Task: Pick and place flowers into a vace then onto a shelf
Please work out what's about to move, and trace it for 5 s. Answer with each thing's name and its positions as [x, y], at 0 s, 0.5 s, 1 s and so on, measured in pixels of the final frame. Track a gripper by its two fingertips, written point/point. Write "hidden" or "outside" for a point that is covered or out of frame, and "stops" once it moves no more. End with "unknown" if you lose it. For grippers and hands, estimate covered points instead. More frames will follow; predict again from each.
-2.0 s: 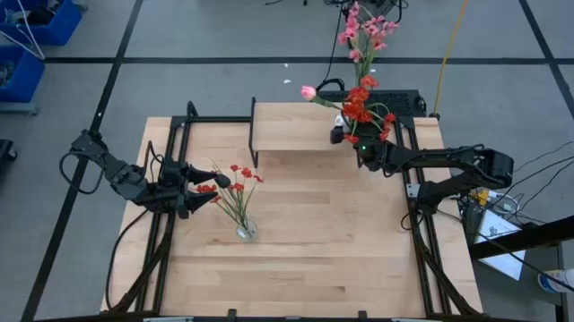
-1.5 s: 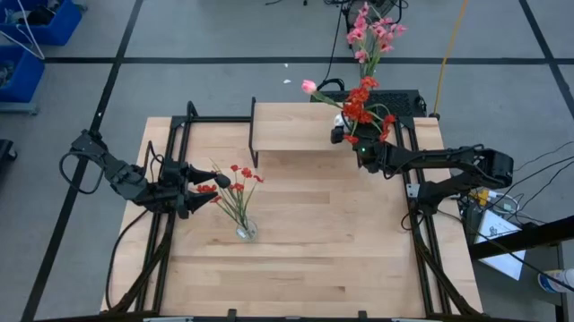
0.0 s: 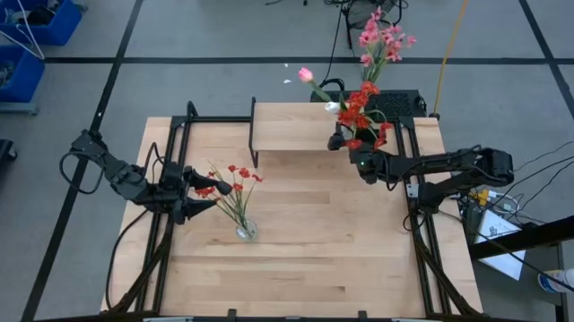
robot's right gripper: [338, 120]/[360, 119] [337, 121]/[359, 122] [336, 126]/[358, 126] [334, 136]/[356, 133] [310, 177]/[324, 159] [299, 214]/[304, 191] [270, 232]/[275, 209] [257, 245]/[261, 222] [249, 244]/[253, 222] [248, 244]/[251, 221] [238, 245]/[242, 223]

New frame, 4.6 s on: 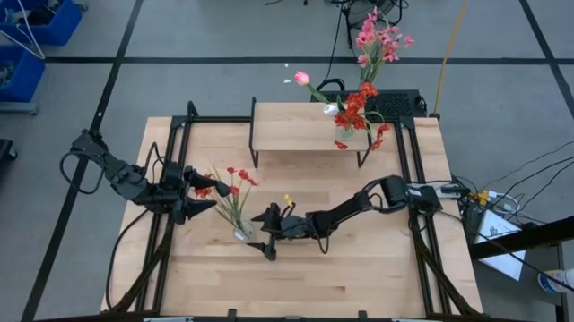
glass vase with red flowers and black tulip: [231, 204] [229, 205] [234, 197] [247, 181] [260, 166] [268, 146] [265, 116] [266, 95] [271, 81] [279, 83] [288, 89]
robot's right gripper: [246, 243]/[250, 220] [237, 243]/[242, 221] [237, 231]/[245, 214] [242, 220]/[252, 207] [251, 203]/[265, 192] [257, 183]/[273, 173] [264, 157]/[280, 149] [265, 134]/[282, 127] [268, 121]/[284, 114] [271, 126]/[286, 120] [275, 130]/[290, 123]

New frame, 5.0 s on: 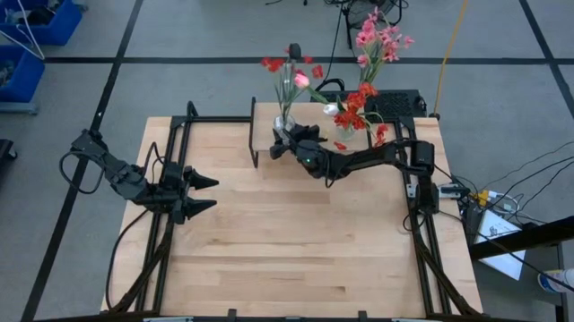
robot's right gripper: [275, 130]/[290, 123] [274, 131]/[291, 122] [273, 134]/[293, 124] [271, 145]/[292, 133] [269, 169]/[289, 157] [299, 193]/[306, 187] [348, 202]/[348, 202] [369, 196]/[370, 196] [373, 183]/[373, 182] [364, 186]/[364, 186] [361, 191]/[361, 190]

